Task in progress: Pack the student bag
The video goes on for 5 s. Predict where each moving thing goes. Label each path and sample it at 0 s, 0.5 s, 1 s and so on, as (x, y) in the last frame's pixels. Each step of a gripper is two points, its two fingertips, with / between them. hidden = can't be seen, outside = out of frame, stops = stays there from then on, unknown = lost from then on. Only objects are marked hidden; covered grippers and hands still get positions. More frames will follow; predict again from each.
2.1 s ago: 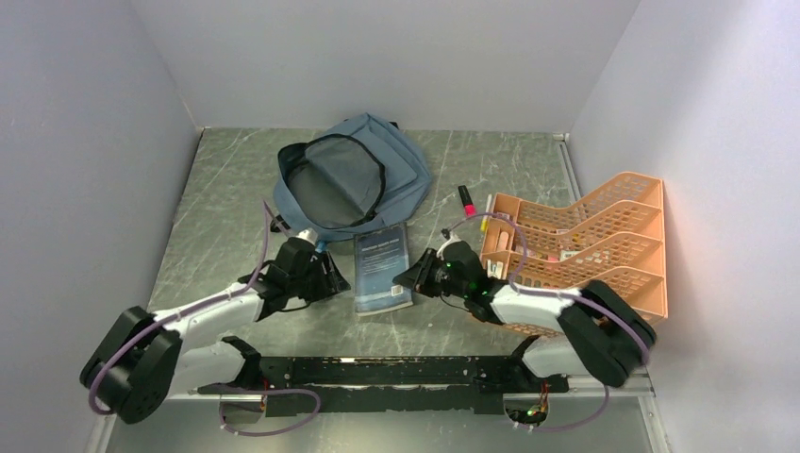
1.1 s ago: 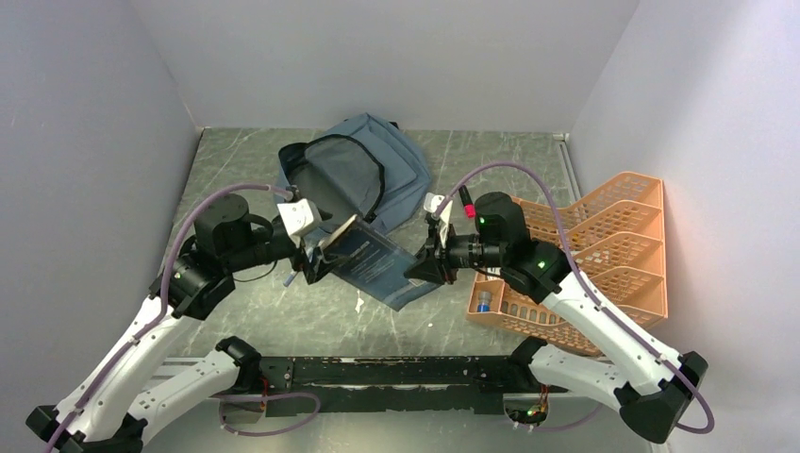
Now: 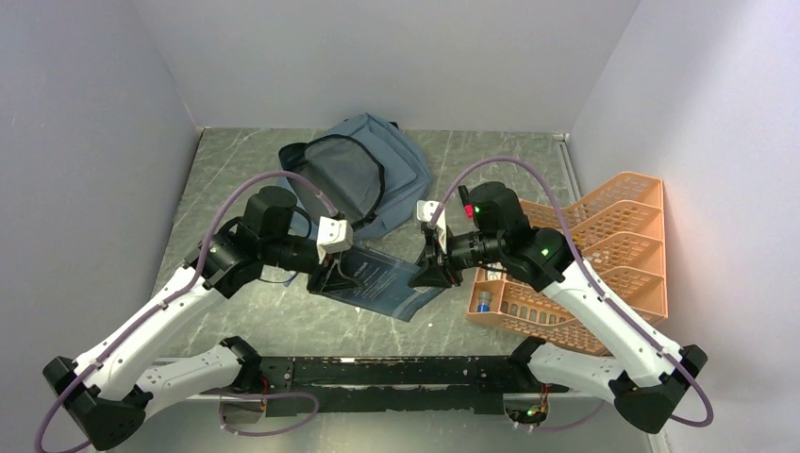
dark blue book: (378, 280) (375, 277) (350, 216) (286, 203) (259, 202) (258, 206) (266, 217) (300, 201) (311, 185) (321, 182) (329, 179)
robot's left gripper: (364, 278)/(364, 286) (364, 274)/(364, 280) (334, 222)/(340, 225) (263, 202)/(270, 201) (253, 213)/(260, 211) (252, 217)/(259, 215) (261, 226)/(267, 224) (303, 211)/(308, 209) (303, 186)/(306, 183) (314, 183)/(317, 179) (329, 175)/(332, 172)
robot's right gripper: (408, 280)/(409, 274) (410, 274)/(413, 251) (444, 199)/(473, 184) (391, 196)/(421, 182) (329, 203)/(350, 178) (339, 198)/(354, 173) (347, 187)/(350, 182) (359, 161)/(359, 161) (362, 168)/(363, 168) stops

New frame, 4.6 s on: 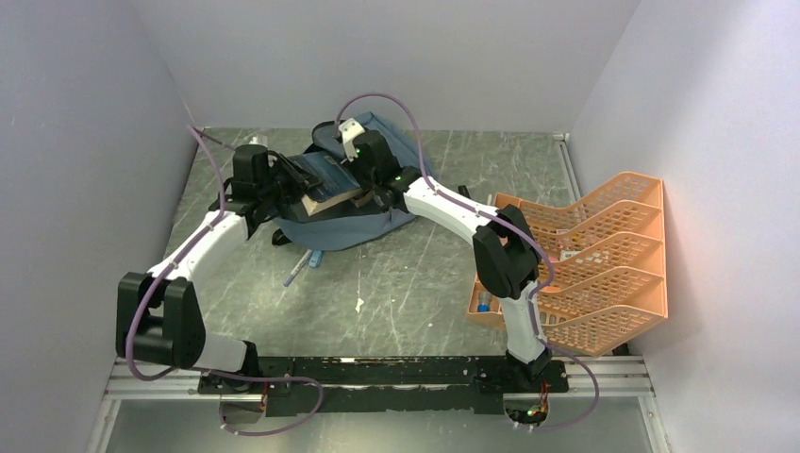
dark blue book: (324, 183) (331, 178) (343, 174) (351, 174) (351, 175) (349, 177) (350, 184) (348, 189) (347, 191) (346, 191) hidden
robot's left gripper: (319, 183)/(322, 179) (337, 175)/(340, 172) (360, 165)/(363, 162) (365, 166)/(374, 156) (355, 176)/(369, 160) (344, 173)/(359, 160) (323, 183)/(342, 169) (288, 199)/(316, 190) (285, 211)/(314, 203) (277, 207)/(306, 198) (256, 224)/(285, 210)
robot's right gripper: (360, 170)/(361, 170) (358, 170)/(358, 169) (355, 168)/(355, 168) (358, 163)/(359, 163) (356, 165)/(356, 165) (359, 162)/(360, 162) (356, 166)/(356, 166) (352, 173)/(353, 172) (352, 180)/(358, 175) (344, 188)/(359, 174) (357, 157)/(376, 146)

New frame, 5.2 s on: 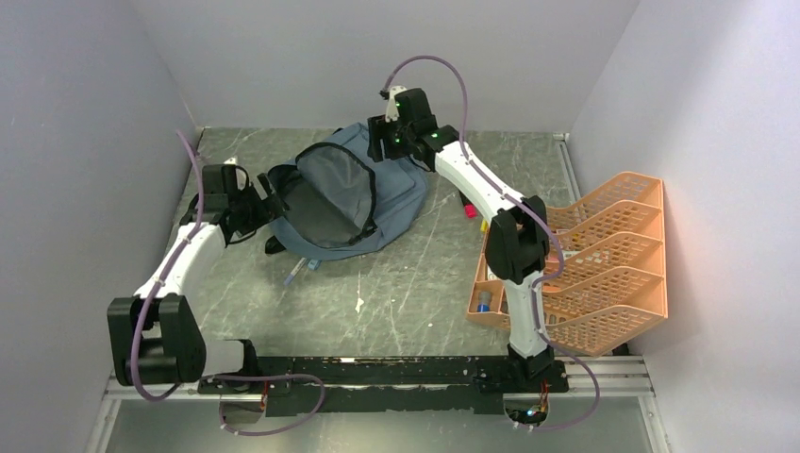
robot's left gripper: (262, 223)/(289, 208) (270, 215)/(288, 206) (278, 211)/(279, 210) (280, 207)/(281, 207) (284, 205)/(284, 205) (264, 218)/(275, 212) (287, 191)/(311, 188) (346, 215)/(368, 215) (356, 221)/(378, 219) (358, 224)/(377, 222) (365, 226)/(378, 225)
robot's right gripper: (368, 154)/(388, 149) (376, 169)/(386, 167) (367, 178)/(374, 177) (346, 192)/(353, 190) (327, 202)/(334, 200) (359, 202)/(375, 197) (394, 219)/(416, 225) (401, 197)/(420, 212) (398, 199)/(416, 211) stops

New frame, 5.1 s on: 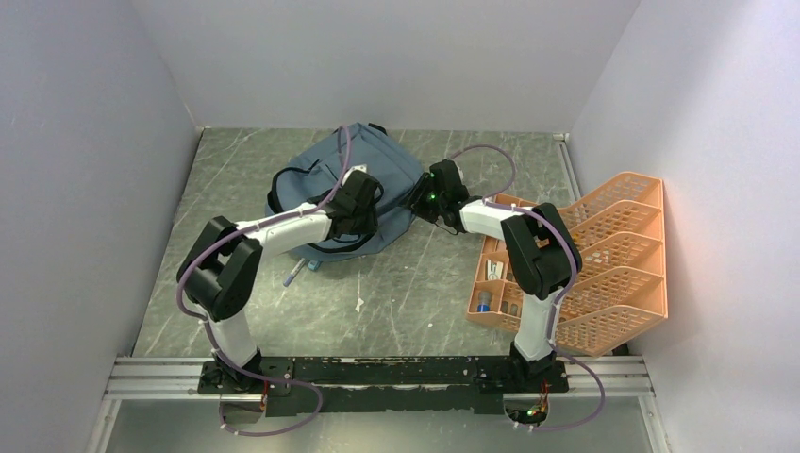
blue backpack: (348, 193) (348, 193) (348, 193) (352, 193) (363, 194) (365, 194) (368, 194) stops
light blue highlighter: (318, 254) (318, 254) (318, 254) (319, 256) (329, 268) stops
robot's left gripper: (366, 227)/(377, 226) (371, 225)/(371, 225) (364, 224)/(365, 224) (353, 222)/(354, 222) (343, 227)/(343, 227) (343, 229)/(343, 229) (345, 229)/(346, 229) (345, 233)/(345, 233) (346, 234)/(346, 234) (344, 232)/(344, 232) (317, 209)/(317, 209)
robot's right gripper: (401, 203)/(411, 210) (401, 203)/(412, 210) (409, 204)/(409, 204) (413, 202)/(413, 202) (433, 191)/(433, 191) (441, 188)/(452, 193) (391, 207)/(404, 201) (368, 249)/(371, 228) (364, 251)/(363, 232) (367, 243)/(367, 239) (377, 244)/(377, 243)

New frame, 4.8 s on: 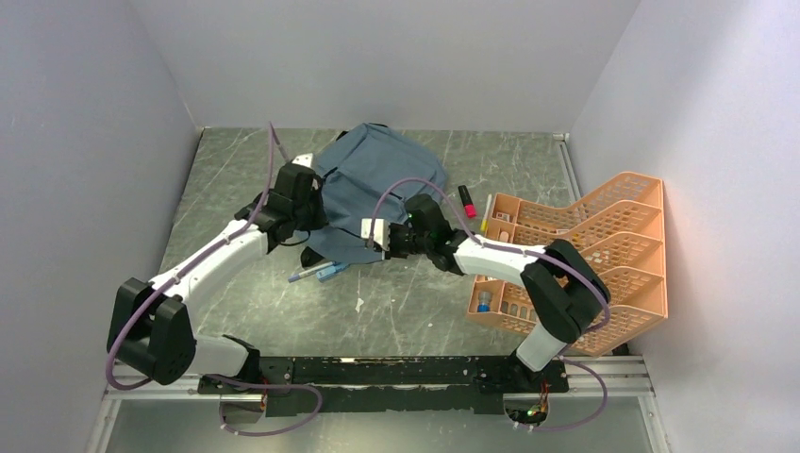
robot's left gripper: (325, 217)/(325, 217) (299, 196)/(299, 196) (301, 190)/(301, 190) (303, 188)/(304, 188) (305, 187)/(305, 187) (306, 189)/(307, 189) (308, 180)/(309, 180) (319, 180)/(320, 180) (327, 181)/(327, 181) (334, 173)/(337, 173) (306, 156)/(324, 154)
robot's right gripper: (373, 244)/(373, 243) (387, 247)/(387, 245) (383, 251)/(384, 238) (332, 217)/(342, 201) (312, 218)/(323, 206) (316, 222)/(316, 222) (328, 237)/(328, 236) (340, 239)/(340, 239) (347, 241)/(347, 241) (350, 238)/(350, 238) (348, 246)/(349, 243)

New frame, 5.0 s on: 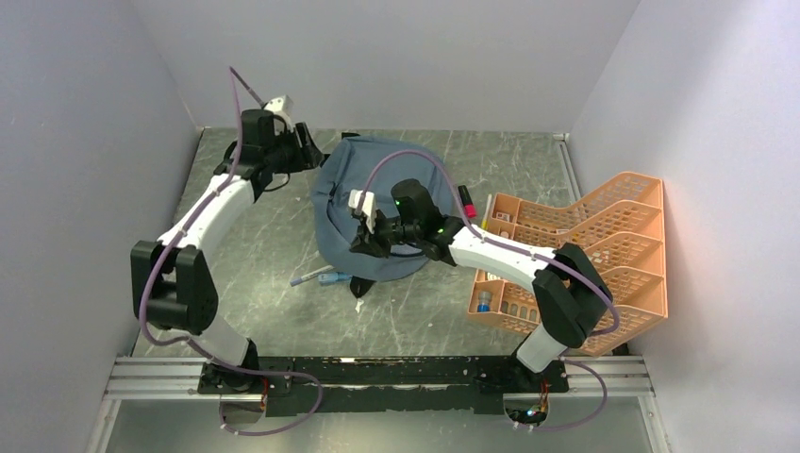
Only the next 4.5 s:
robot's left gripper: (304, 159)/(323, 157) (306, 183)/(325, 181) (310, 179)/(326, 177) (314, 208)/(332, 205) (346, 196)/(363, 196) (349, 238)/(363, 239) (366, 199)/(381, 199) (376, 218)/(386, 219) (382, 236)/(392, 238) (383, 237)/(392, 239)
robot's right gripper: (349, 249)/(350, 246) (370, 263)/(373, 253) (366, 192)/(380, 185) (382, 191)/(396, 187) (414, 212)/(423, 212) (420, 234)/(431, 234) (433, 194)/(445, 197) (412, 186)/(419, 187) (409, 198)/(417, 198) (414, 198)/(414, 198)

